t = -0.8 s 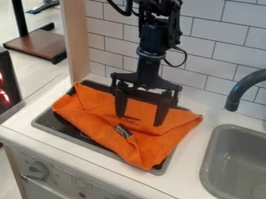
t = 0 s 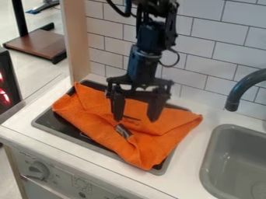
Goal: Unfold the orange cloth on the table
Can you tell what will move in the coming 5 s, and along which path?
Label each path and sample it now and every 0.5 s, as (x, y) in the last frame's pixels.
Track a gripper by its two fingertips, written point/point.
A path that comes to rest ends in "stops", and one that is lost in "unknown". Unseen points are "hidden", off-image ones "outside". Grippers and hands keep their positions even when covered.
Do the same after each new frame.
orange cloth: (127, 124) (127, 124) (127, 124) (127, 124) (127, 124) (125, 125) (124, 125) (125, 123) (126, 120) (126, 117) (127, 119)
black robot gripper: (118, 121)/(152, 121) (124, 120)/(153, 113) (129, 121)/(154, 110) (131, 125)/(153, 116) (126, 133)/(150, 123) (128, 130)/(141, 125) (128, 129)/(135, 125) (145, 109)/(151, 106) (159, 94)/(164, 91) (165, 87)/(170, 84) (161, 91)/(165, 88)

